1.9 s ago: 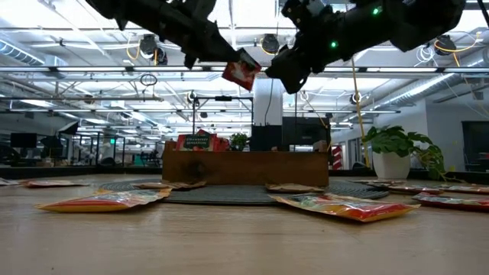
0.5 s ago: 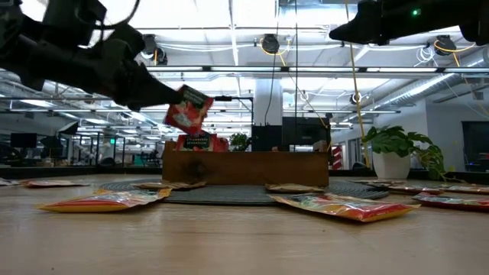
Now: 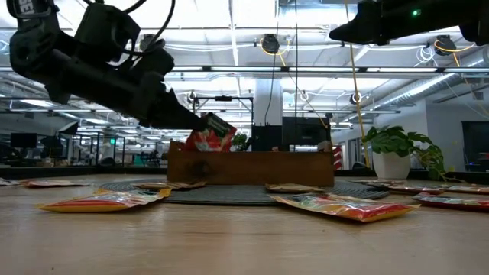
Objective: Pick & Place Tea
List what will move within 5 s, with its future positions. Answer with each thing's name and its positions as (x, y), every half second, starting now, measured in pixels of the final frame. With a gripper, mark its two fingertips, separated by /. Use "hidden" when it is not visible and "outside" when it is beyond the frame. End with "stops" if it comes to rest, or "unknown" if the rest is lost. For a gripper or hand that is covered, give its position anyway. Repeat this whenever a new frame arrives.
red strawberry tea packet: (212, 135) (209, 134) (208, 137) (206, 140) (204, 143) (200, 146) (196, 150) stops
robot's left gripper: (210, 125)/(210, 125) (209, 125)/(211, 123) (208, 95)/(211, 85) (213, 94)/(213, 93) (210, 146)/(210, 146) (206, 150)/(206, 150) (199, 156)/(199, 156) (206, 129)/(206, 129) (185, 16)/(182, 9) (154, 18)/(151, 12) (130, 25)/(128, 20)
robot's right gripper: (331, 32)/(335, 32) (331, 32)/(335, 32) (331, 32)/(335, 32) (331, 32)/(335, 32) (331, 33)/(335, 33) (331, 34)/(335, 34) (331, 34)/(335, 34) (331, 34)/(335, 34) (331, 36)/(335, 36) (331, 41)/(335, 41) (341, 57)/(345, 56)

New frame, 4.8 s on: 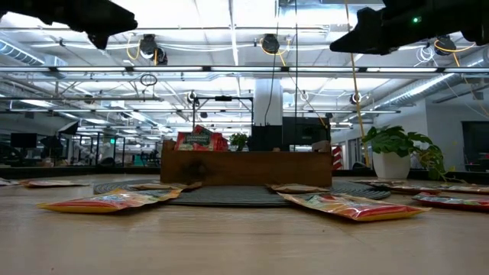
red strawberry tea packet: (194, 151) (194, 151) (194, 151) (194, 151) (194, 151) (194, 151) (185, 151) stops
brown tea packet: (377, 183) (377, 183) (377, 183) (377, 183) (377, 183) (374, 181) (367, 178) (365, 148) (302, 95) (280, 123) (277, 137)
wooden tea box: (246, 167) (246, 167) (246, 167) (246, 167) (246, 167) (246, 167) (237, 167) stops
round grey placemat: (242, 192) (242, 192) (242, 192) (242, 192) (242, 192) (242, 192) (228, 193) stops
robot's left gripper: (140, 23)/(137, 17) (123, 39)/(121, 34) (122, 67)/(119, 62) stops
robot's right gripper: (333, 44)/(337, 45) (344, 55)/(348, 55) (345, 48)/(349, 50) (345, 51)/(348, 53) (376, 119)/(380, 121) (376, 177)/(385, 173) (396, 197)/(401, 193) (376, 151)/(376, 151) (302, 97)/(302, 97) (281, 123)/(281, 123) (278, 136)/(279, 136)

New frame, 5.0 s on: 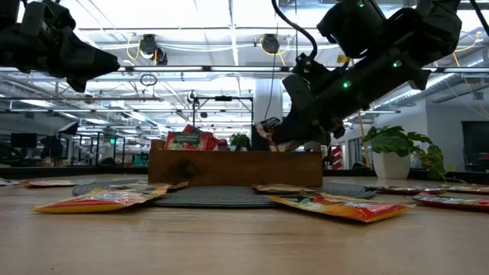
brown tea packet: (277, 137) (278, 142) (278, 147) (279, 151) stops
robot's right gripper: (278, 136)/(279, 136) (274, 134)/(282, 136) (269, 125)/(279, 128) (287, 105)/(287, 105) (292, 124)/(292, 124) (273, 77)/(273, 77) (278, 122)/(278, 122) (292, 151)/(292, 151) (281, 155)/(281, 155) (280, 128)/(280, 128) (366, 135)/(365, 137)

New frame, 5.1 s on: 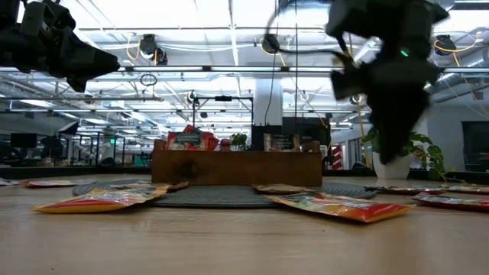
reddish-brown tea packet: (406, 190) (407, 190) (408, 191) (409, 191) (409, 191) (406, 190) (399, 187) (400, 185) (399, 185) (395, 185) (392, 185)
robot's right gripper: (387, 155)/(386, 157) (400, 187)/(397, 189) (435, 212)/(427, 207) (429, 209)/(425, 204) (403, 166)/(403, 166) (411, 188)/(411, 188) (397, 189)/(397, 189) (377, 143)/(376, 145) (406, 166)/(402, 167) (402, 182)/(398, 178) (409, 192)/(408, 191)

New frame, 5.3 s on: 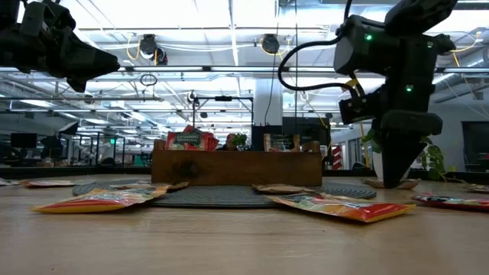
reddish-brown tea packet: (391, 183) (414, 184) (436, 184) (454, 184) (453, 185) (452, 185) (448, 183) (417, 182) (393, 182) (382, 182) (378, 183)
robot's right gripper: (405, 186)/(405, 186) (357, 138)/(357, 138) (366, 148)/(366, 148) (449, 142)/(452, 138) outside (446, 163)/(477, 158) (454, 166)/(479, 162) (421, 174)/(441, 175) (398, 166)/(409, 173) (373, 153)/(379, 159) (375, 165)/(378, 166)

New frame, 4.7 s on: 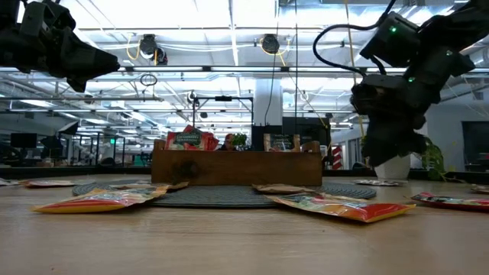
reddish-brown tea packet: (378, 183) (378, 183) (367, 182) (437, 186) (437, 186) (437, 186) (437, 186) (427, 185) (409, 184) (414, 185) (416, 186)
robot's right gripper: (362, 149)/(369, 156) (369, 162)/(370, 162) (371, 178)/(371, 178) (455, 167)/(455, 167) (393, 158)/(393, 158) (438, 161)/(438, 161) (461, 169)/(461, 169) (439, 177)/(439, 177) (408, 177)/(408, 177) (421, 168)/(421, 168) (381, 126)/(382, 127)

